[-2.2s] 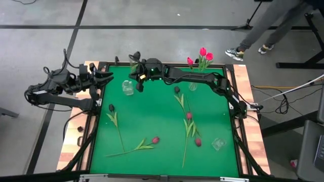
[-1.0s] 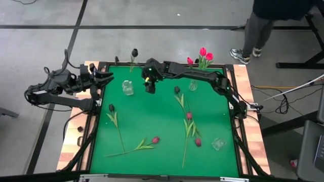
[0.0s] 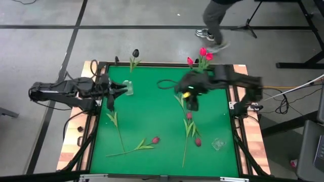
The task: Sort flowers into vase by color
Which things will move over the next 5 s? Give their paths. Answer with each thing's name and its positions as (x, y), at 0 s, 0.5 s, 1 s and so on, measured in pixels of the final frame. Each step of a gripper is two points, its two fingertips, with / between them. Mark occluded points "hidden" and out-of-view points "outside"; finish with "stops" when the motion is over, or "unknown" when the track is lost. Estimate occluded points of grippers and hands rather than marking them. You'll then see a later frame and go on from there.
black tulip: (181, 103) (181, 103) (181, 103) (181, 103) (181, 103) (181, 103) (179, 101) (171, 93) (161, 79) (142, 71) (129, 67)
mauve tulip: (187, 133) (187, 133) (187, 133) (187, 133) (187, 133) (187, 133) (189, 131) (189, 126) (183, 121) (180, 120) (180, 120)
mauve tulip: (194, 128) (194, 128) (194, 128) (194, 128) (194, 128) (194, 128) (198, 128) (204, 128) stops
robot's left gripper: (127, 87)/(128, 90) (125, 80)/(127, 83) (131, 87)/(133, 90) (131, 88)/(132, 91) (131, 88)/(132, 92) (131, 88)/(132, 92) (131, 88)/(132, 92) (130, 88)/(132, 91) (121, 82)/(122, 85) (111, 77)/(112, 80) (110, 76)/(110, 79)
robot's right gripper: (184, 98)/(185, 88) (205, 92)/(210, 83) (189, 103)/(195, 96) (185, 97)/(192, 93) (181, 104)/(187, 100) (180, 108)/(186, 104) (182, 105)/(183, 105) (173, 97)/(173, 97) (159, 81)/(159, 81) (143, 75)/(143, 75) (126, 69)/(126, 69)

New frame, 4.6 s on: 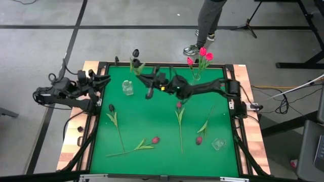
black tulip: (137, 71) (127, 66) (126, 67) (125, 68) (125, 72) (126, 67) (127, 65) stops
robot's right gripper: (138, 74)/(138, 73) (125, 67)/(126, 67) (125, 67)/(125, 66) (124, 71)/(125, 69) (123, 74)/(125, 67) (128, 76)/(131, 69) (155, 92)/(157, 85) (179, 100)/(184, 93) (187, 113)/(193, 109) (181, 118)/(187, 115) (178, 123)/(185, 120)

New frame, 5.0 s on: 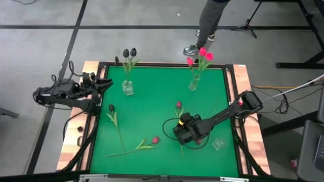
mauve tulip: (180, 120) (182, 120) (192, 116) (201, 112) (211, 115) (215, 122) (213, 123) (213, 124) (211, 127) (212, 132) (213, 136)
robot's right gripper: (178, 123)/(185, 120) (181, 123)/(184, 122) (184, 113)/(184, 113) (201, 111)/(201, 111) (213, 123)/(214, 123) (217, 130)/(217, 130) (214, 128)/(214, 128) (214, 130)/(214, 130) (213, 133)/(214, 130) (214, 132)/(215, 126) (220, 125)/(221, 121)

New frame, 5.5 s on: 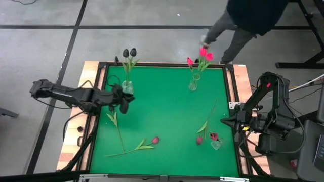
mauve tulip: (205, 128) (205, 128) (205, 128) (205, 128) (205, 128) (205, 127) (196, 123) (187, 119) (181, 117) stops
robot's right gripper: (220, 120)/(220, 120) (216, 93)/(217, 92) (218, 106)/(218, 104) (208, 120)/(207, 114) (208, 124)/(206, 118) (206, 124)/(205, 118) (204, 122)/(204, 120) (193, 121)/(193, 121) (187, 117)/(187, 117) (182, 118)/(184, 111) (186, 120)/(187, 115)

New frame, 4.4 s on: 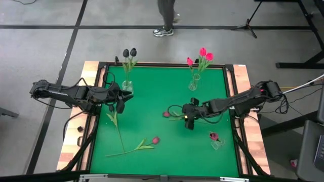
mauve tulip: (215, 138) (215, 138) (214, 138) (214, 138) (214, 138) (214, 138) (214, 138) (215, 140) (214, 139) (216, 138) (214, 131)
mauve tulip: (182, 118) (182, 117) (181, 116) (176, 98) (206, 92) (215, 108) (225, 125) (220, 128) (220, 128) (218, 127) (217, 125)
robot's right gripper: (182, 118)/(184, 112) (184, 121)/(186, 115) (186, 116)/(186, 116) (178, 102)/(178, 102) (205, 98)/(205, 98) (216, 112)/(216, 112) (226, 130)/(226, 130) (217, 130)/(217, 130) (220, 132)/(220, 132) (219, 129)/(219, 129) (218, 129)/(218, 129)

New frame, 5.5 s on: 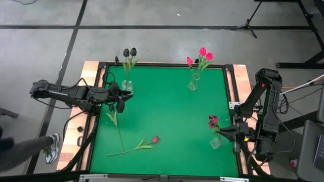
robot's left gripper: (131, 93)/(133, 96) (131, 93)/(133, 96) (131, 93)/(133, 96) (131, 93)/(133, 96) (131, 93)/(133, 96) (131, 93)/(133, 96) (133, 96)/(134, 99) (133, 108)/(132, 111) (131, 107)/(130, 111) (128, 103)/(128, 107) (128, 101)/(128, 105)
robot's right gripper: (217, 131)/(217, 130) (217, 133)/(217, 130) (217, 137)/(216, 132) (219, 139)/(219, 135) (223, 128)/(222, 126) (227, 106)/(227, 102) (229, 94)/(229, 88) (211, 93)/(212, 86) (171, 94)/(172, 88) (151, 115)/(149, 110) (143, 128)/(141, 123)

